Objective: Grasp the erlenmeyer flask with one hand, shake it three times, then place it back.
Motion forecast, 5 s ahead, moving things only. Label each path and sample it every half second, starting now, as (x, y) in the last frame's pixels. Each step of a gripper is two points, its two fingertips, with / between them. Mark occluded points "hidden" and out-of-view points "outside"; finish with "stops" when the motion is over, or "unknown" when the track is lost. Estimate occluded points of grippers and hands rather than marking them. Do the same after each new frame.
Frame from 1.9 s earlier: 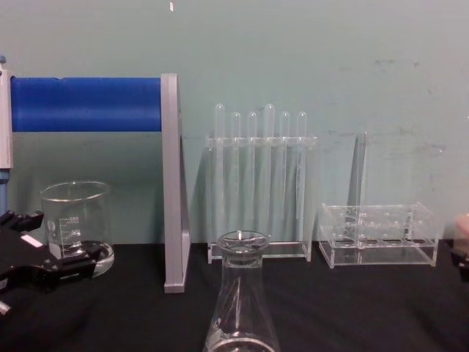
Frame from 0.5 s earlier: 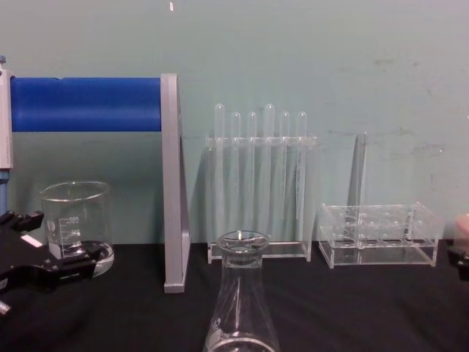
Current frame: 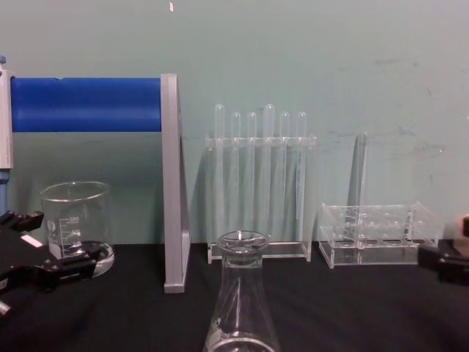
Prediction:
glass erlenmeyer flask: (242, 314) (242, 314) (242, 314) (242, 314) (242, 314) (242, 314) (242, 314) (242, 314) (244, 309) (256, 284) (289, 244)
robot's right gripper: (420, 251)/(464, 223) (353, 272)/(389, 241) (287, 291)/(321, 253) (255, 296)/(290, 254) (229, 285)/(265, 247) (213, 276)/(249, 240) (207, 276)/(243, 240) (210, 273)/(239, 242) (218, 265)/(234, 248) (232, 228)/(250, 214) (267, 184)/(289, 173)

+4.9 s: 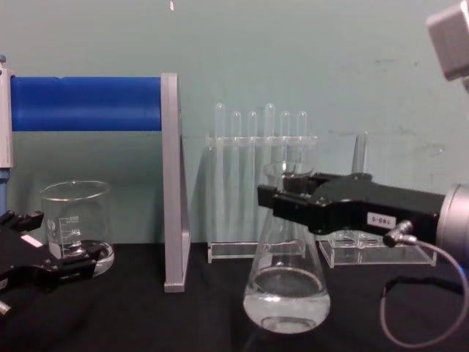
glass erlenmeyer flask: (287, 249) (298, 222) (298, 221) (298, 226) (243, 250) (177, 298) (188, 285) (287, 213) (336, 204) (314, 212) (244, 240)
robot's right gripper: (263, 190)/(284, 179) (276, 159)/(299, 149) (279, 156)/(303, 148) (278, 162)/(302, 154) (220, 176)/(245, 166) (142, 224)/(166, 202) (153, 214)/(176, 193) (264, 153)/(289, 144) (348, 141)/(375, 138) (304, 149)/(330, 144) (222, 169)/(247, 159)

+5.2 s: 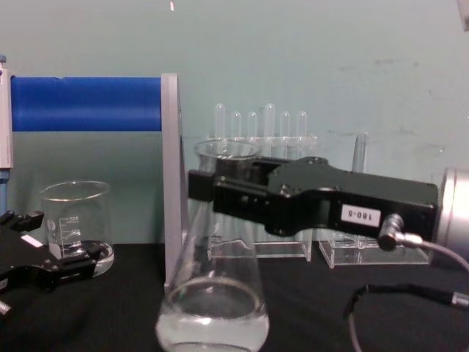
glass erlenmeyer flask: (217, 253) (202, 271) (218, 266) (282, 225) (322, 207) (305, 214) (249, 240) (215, 265) (207, 272) (246, 236) (313, 202)
robot's right gripper: (191, 178)/(214, 164) (165, 204)/(184, 183) (171, 201)/(191, 181) (254, 154)/(279, 146) (317, 144)/(344, 140) (296, 149)/(322, 145) (221, 165)/(244, 155) (178, 196)/(198, 177) (165, 215)/(183, 191) (217, 159)/(239, 146) (308, 139)/(333, 135)

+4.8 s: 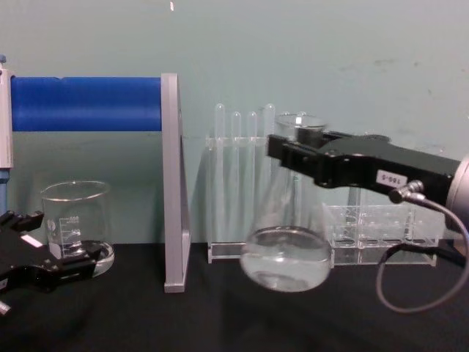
glass erlenmeyer flask: (290, 205) (347, 197) (327, 205) (287, 216) (274, 221) (262, 255) (259, 283) (257, 296) (258, 304) (258, 311) (258, 312)
robot's right gripper: (274, 140)/(298, 134) (336, 137)/(362, 135) (316, 144)/(342, 140) (272, 149)/(296, 142) (257, 152)/(280, 144) (243, 187)/(264, 175) (237, 222)/(257, 208) (236, 240)/(255, 225) (235, 251)/(255, 236) (234, 261)/(254, 245) (234, 263)/(255, 247)

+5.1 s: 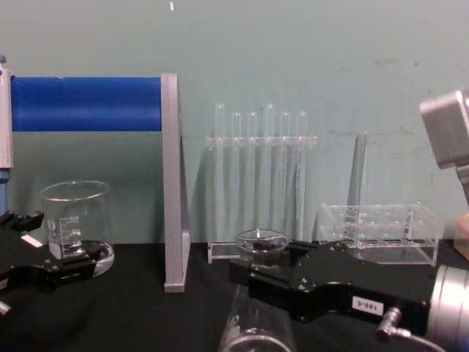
robot's right gripper: (234, 263)/(255, 246) (224, 271)/(264, 238) (224, 273)/(268, 238) (257, 291)/(294, 249) (308, 281)/(340, 236) (361, 178)/(412, 158) (367, 212)/(425, 193) (363, 220)/(421, 201) stops

